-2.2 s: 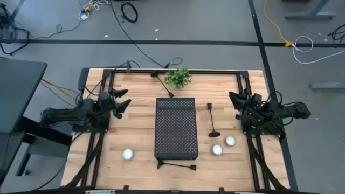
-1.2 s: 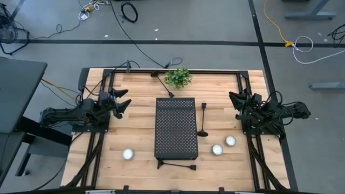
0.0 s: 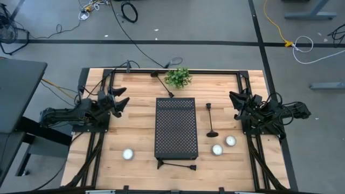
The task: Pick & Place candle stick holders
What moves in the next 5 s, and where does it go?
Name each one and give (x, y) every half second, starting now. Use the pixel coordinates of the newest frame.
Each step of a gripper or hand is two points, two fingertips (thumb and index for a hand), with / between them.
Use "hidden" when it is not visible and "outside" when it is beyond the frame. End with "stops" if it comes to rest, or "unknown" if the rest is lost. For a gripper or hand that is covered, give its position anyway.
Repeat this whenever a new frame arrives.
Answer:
black candlestick holder: (211, 121) (212, 121) (208, 121) (204, 121) (204, 121) (209, 121) (209, 121) (207, 121) (204, 121) (204, 121) (207, 121)
robot's left gripper: (127, 88)/(130, 97) (127, 99)/(124, 111) (133, 91)/(134, 102) (144, 76)/(150, 85) (148, 71)/(153, 81) (157, 73)/(155, 82) (160, 77)/(157, 85) (162, 76)/(159, 84) stops

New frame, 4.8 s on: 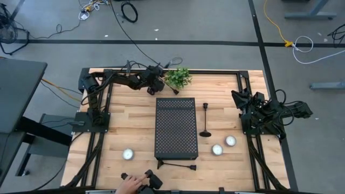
black candlestick holder: (165, 82) (165, 82) (166, 81) (166, 80) (164, 79) (161, 84) (157, 90) (151, 101) (156, 104) (159, 106) (162, 105)
hand on the left: (141, 184)/(147, 175) (141, 181)/(146, 174) (146, 181)/(147, 175) (149, 181)/(148, 176) (147, 183)/(145, 177) outside outside outside outside outside outside
robot's left gripper: (165, 76)/(161, 84) (164, 76)/(162, 82) (167, 77)/(165, 82) (163, 80)/(163, 80) (158, 80)/(158, 80) (157, 82)/(157, 82) (159, 98)/(159, 98) (155, 102)/(155, 102) (163, 106)/(163, 106) (167, 108)/(167, 108) (168, 104)/(168, 104)
robot's right gripper: (232, 93)/(232, 91) (232, 93)/(232, 91) (232, 93)/(232, 91) (232, 93)/(232, 92) (232, 93)/(232, 92) (232, 93)/(232, 92) (229, 97)/(229, 95) (227, 102)/(226, 101) (220, 104)/(220, 102) stops

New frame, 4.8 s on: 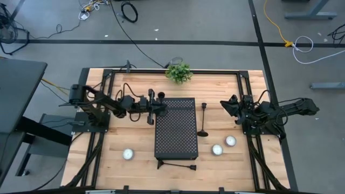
black candlestick holder: (203, 121) (207, 121) (210, 121) (210, 121) (207, 121) (206, 121) (206, 121) (208, 121) (211, 121) (208, 121) (205, 121)
robot's left gripper: (168, 104)/(168, 104) (171, 104)/(171, 104) (171, 103)/(171, 103) (171, 103)/(171, 106) (171, 102)/(171, 111) (162, 100)/(161, 108) (150, 101)/(149, 110) stops
robot's right gripper: (221, 103)/(220, 102) (221, 103)/(220, 101) (221, 103)/(220, 101) (221, 105)/(220, 103) (219, 107)/(219, 105) (217, 113)/(217, 112) (214, 118)/(214, 117) (214, 123)/(215, 123) (210, 128)/(213, 126) (208, 125)/(212, 123) (204, 123)/(208, 121)

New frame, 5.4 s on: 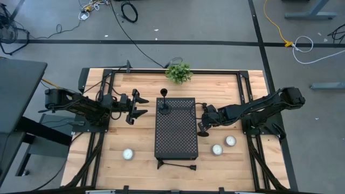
black candlestick holder: (204, 121) (208, 121) (213, 121) (212, 123) (203, 128) (194, 133) (181, 135) (168, 134) stops
robot's left gripper: (150, 102)/(149, 110) (150, 102)/(149, 110) (150, 102)/(149, 110) (150, 103)/(148, 111) (150, 113)/(146, 121) (158, 125)/(153, 134) (161, 124)/(156, 134) (160, 123)/(155, 133) (166, 127)/(162, 136) (166, 127)/(163, 134) (164, 130)/(164, 131)
robot's right gripper: (203, 123)/(208, 120) (206, 122)/(211, 119) (209, 122)/(213, 120) (212, 119)/(212, 119) (205, 108)/(205, 108) (193, 129)/(193, 129) (171, 137)/(171, 137) (162, 133)/(162, 133) stops

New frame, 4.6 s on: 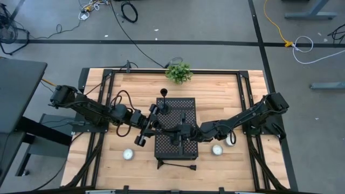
black candlestick holder: (168, 133) (167, 133) (167, 132) (166, 127) (164, 122) stops
robot's left gripper: (166, 128)/(164, 133) (164, 130)/(164, 131) (165, 131)/(165, 131) (163, 125)/(163, 126) (166, 117)/(166, 117) (163, 114)/(163, 115) (166, 116)/(165, 116) (166, 116)/(166, 117) (166, 114)/(166, 119) (163, 113)/(161, 121) (149, 130)/(147, 138)
robot's right gripper: (161, 132)/(161, 132) (161, 133)/(161, 133) (162, 140)/(162, 133) (168, 133)/(170, 123) (174, 124)/(177, 116) stops

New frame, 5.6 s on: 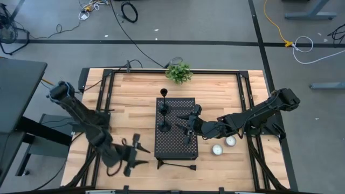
robot's left gripper: (152, 153)/(150, 162) (159, 165)/(157, 174) (164, 160)/(162, 168) (167, 166)/(165, 175) (171, 173)/(170, 178) (171, 164)/(171, 169) (171, 163)/(171, 167) (171, 162)/(171, 167) (172, 169)/(171, 174) (172, 166)/(171, 170) (171, 167)/(170, 171)
robot's right gripper: (174, 124)/(177, 117) (174, 124)/(177, 117) (174, 123)/(176, 117) (174, 127)/(176, 120) (183, 128)/(185, 121) (191, 126)/(193, 119) stops

